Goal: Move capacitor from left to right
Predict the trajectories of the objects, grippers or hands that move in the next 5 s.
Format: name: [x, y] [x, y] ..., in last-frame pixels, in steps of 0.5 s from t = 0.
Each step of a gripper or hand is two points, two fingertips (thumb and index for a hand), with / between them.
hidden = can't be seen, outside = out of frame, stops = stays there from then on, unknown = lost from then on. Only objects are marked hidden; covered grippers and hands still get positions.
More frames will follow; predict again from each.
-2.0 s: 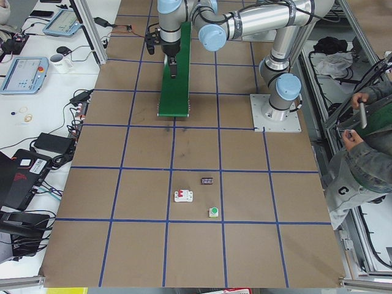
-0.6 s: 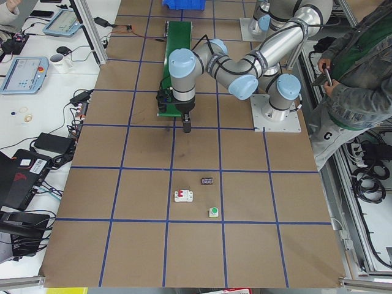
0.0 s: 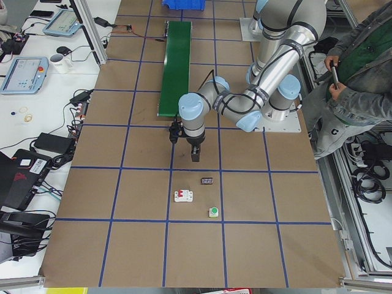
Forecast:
dark cylindrical capacitor: [207, 181] [207, 181] [207, 181] [207, 181] [207, 181] [207, 181] [208, 181] [208, 180] [198, 156] [189, 132] [184, 117]
human hand on the left: [335, 65]/[330, 70] [333, 63]/[328, 69] [331, 61]/[327, 67] [329, 59]/[325, 66] stops
human hand on the right: [338, 83]/[331, 85] [338, 80]/[331, 82] [338, 76]/[331, 79] [337, 73]/[331, 76] stops
robot's left gripper: [198, 157]/[199, 139] [198, 176]/[200, 158] [198, 186]/[200, 169] [203, 186]/[204, 170] [208, 188]/[208, 172] [210, 188]/[210, 176] [211, 186]/[212, 180] [211, 185]/[211, 179] [203, 169]/[203, 164] [189, 137]/[188, 133] [191, 112]/[190, 108]

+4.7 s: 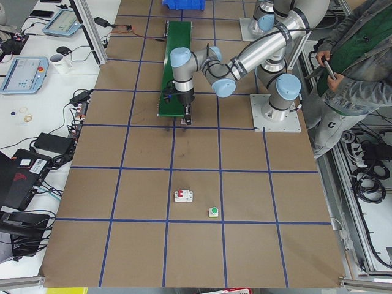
dark cylindrical capacitor: [186, 122] [183, 113] [180, 104] [177, 98] [175, 98] [173, 98] [173, 97] [173, 96] [173, 94] [174, 90] [174, 85]
robot's left gripper: [189, 125]/[189, 120] [191, 109]/[190, 105] [187, 102]/[186, 98] [181, 99]/[180, 95] [178, 102]/[178, 97] [175, 100]/[176, 96] [175, 100]/[176, 96] [175, 101]/[176, 97] [171, 97]/[172, 85] [162, 83]/[162, 71] [157, 80]/[157, 67]

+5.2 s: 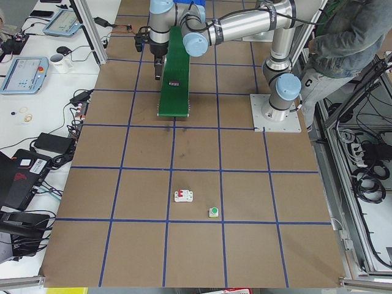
dark cylindrical capacitor: [174, 83] [174, 77] [175, 71] [175, 66] [176, 61] [176, 56] [176, 52] [176, 47] [177, 43] [178, 39] [178, 35]
robot's right gripper: outside outside [183, 8]/outside [183, 13]/[184, 7] [181, 15]/[182, 10] [180, 19]/[181, 14] [180, 22]/[181, 17] [179, 25]/[181, 21] stops

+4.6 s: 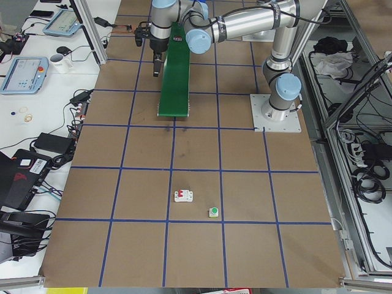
dark cylindrical capacitor: [178, 39] [178, 35] [178, 31] hidden hidden hidden hidden hidden hidden hidden hidden
robot's left gripper: [155, 76]/[155, 64] [155, 76]/[155, 64] [155, 76]/[155, 64] [155, 76]/[155, 64] [155, 76]/[155, 64] [155, 76]/[155, 64] [155, 76]/[155, 63] [156, 74]/[156, 61] [161, 72]/[161, 58] stops
robot's right gripper: [179, 26]/[181, 23] [180, 27]/[181, 23] [179, 28]/[181, 24] [178, 29]/[179, 26] [178, 28]/[178, 26] [179, 15]/[179, 13] outside outside outside outside outside

